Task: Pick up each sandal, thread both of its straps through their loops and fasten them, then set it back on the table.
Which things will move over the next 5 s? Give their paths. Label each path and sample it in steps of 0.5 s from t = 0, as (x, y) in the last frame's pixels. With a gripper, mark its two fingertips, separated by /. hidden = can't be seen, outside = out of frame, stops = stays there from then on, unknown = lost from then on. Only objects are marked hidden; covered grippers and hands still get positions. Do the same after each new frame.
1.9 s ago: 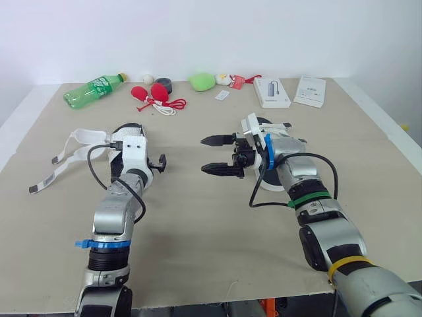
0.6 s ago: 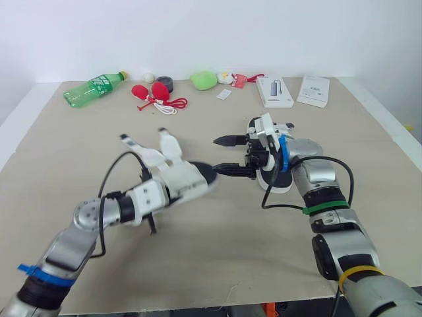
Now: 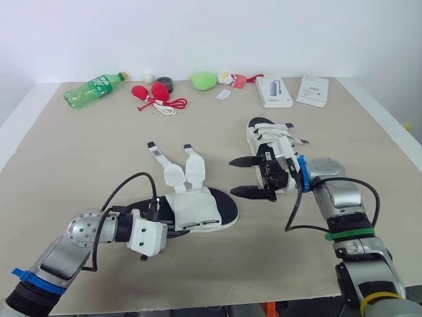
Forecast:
white sandal with black insole: (183, 207) (183, 209) (170, 217) (168, 218) (165, 218) (162, 217) (165, 219) (166, 211) stops
left gripper: (190, 231)/(175, 205) (189, 240)/(173, 209) (158, 252)/(146, 216) (163, 224)/(159, 206) (161, 216)/(157, 200) (160, 208)/(156, 195) (169, 190)/(164, 193) (168, 166)/(163, 171) (175, 164)/(168, 168) (174, 154)/(167, 159) (170, 161)/(167, 164)
right gripper: (228, 163)/(229, 192) (231, 173)/(235, 204) (231, 183)/(234, 207) (224, 205)/(222, 202) (211, 213)/(209, 210) (198, 221)/(196, 217) (200, 213)/(198, 210) stops

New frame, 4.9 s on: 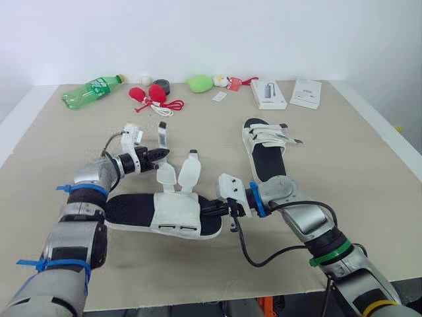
white sandal with black insole: (166, 209) (168, 212) (167, 213) stops
left gripper: (169, 151)/(165, 155) (174, 202)/(176, 201) (178, 208)/(181, 206) (156, 208)/(159, 203) (147, 212)/(144, 197) (142, 217)/(134, 191) (138, 223)/(123, 186) (155, 274)/(142, 239) (173, 279)/(163, 248) (178, 266)/(172, 253) (177, 233)/(173, 232)

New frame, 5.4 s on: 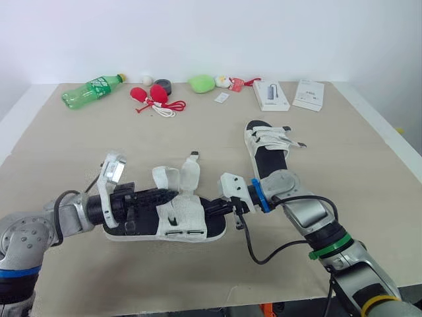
left gripper: (179, 192)/(175, 194) (180, 196)/(176, 197) (182, 200)/(178, 200) (184, 204)/(179, 203) (186, 205)/(181, 204) (187, 206)/(182, 205) (187, 208)/(182, 206) (185, 209)/(181, 207) (187, 207)/(182, 206) (187, 205)/(182, 205) (184, 204)/(179, 205)

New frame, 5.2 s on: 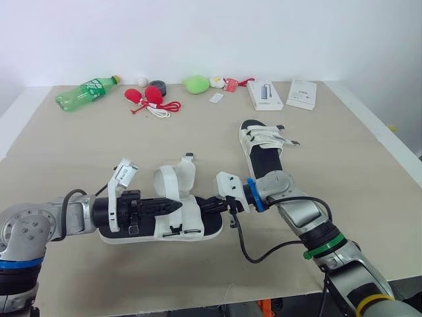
white sandal with black insole: (164, 215) (164, 215) (164, 215) (164, 215) (164, 215) (164, 216) (164, 216) (165, 215) (168, 209) (169, 199) (167, 203)
left gripper: (183, 204)/(178, 205) (182, 207)/(178, 208) (182, 211)/(177, 210) (181, 214)/(177, 213) (173, 241)/(169, 231) (164, 267)/(162, 248) (165, 292)/(161, 267) (183, 271)/(173, 250) (193, 255)/(183, 236) (190, 234)/(182, 221) (181, 235)/(177, 230)
right gripper: (198, 211)/(196, 207) (198, 211)/(196, 207) (198, 211)/(196, 207) (198, 211)/(196, 207) (198, 210)/(196, 207) (198, 210)/(196, 207) (198, 210)/(196, 207) (199, 209)/(197, 206) (200, 206)/(198, 202) (199, 198)/(197, 194) (198, 197)/(196, 194)

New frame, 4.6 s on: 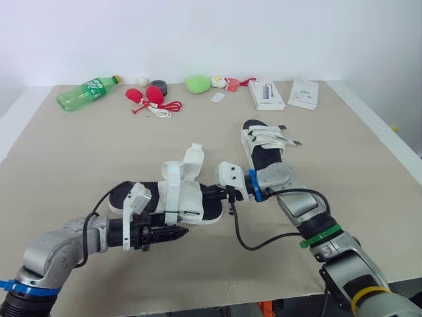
white sandal with black insole: (169, 197) (166, 204) (166, 209) (165, 201) (161, 205) (160, 204) (165, 197) (166, 197) (166, 197) (163, 203) (163, 204)
left gripper: (189, 230)/(182, 219) (179, 236)/(175, 233) (183, 241)/(179, 238) (177, 218)/(173, 216) (170, 232)/(166, 230) (167, 237)/(162, 231) (169, 229)/(161, 213) (166, 241)/(157, 223) (163, 238)/(159, 233) (165, 263)/(162, 261) (161, 265)/(160, 257)
right gripper: (199, 196)/(197, 193) (197, 197)/(195, 194) (196, 199)/(194, 195) (198, 197)/(196, 194) (194, 200)/(192, 197) (192, 202)/(190, 198) (194, 200)/(192, 197) stops

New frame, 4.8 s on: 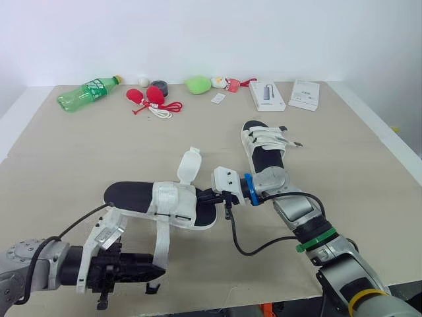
left gripper: (166, 271)/(162, 267) (154, 257)/(156, 243) (147, 250)/(154, 235) (160, 247)/(165, 243) (175, 235)/(178, 233) (178, 200)/(176, 197) (179, 185)/(175, 183) (179, 178)/(173, 175) (187, 174)/(173, 158) (164, 154)/(155, 144) (172, 171)/(167, 171)

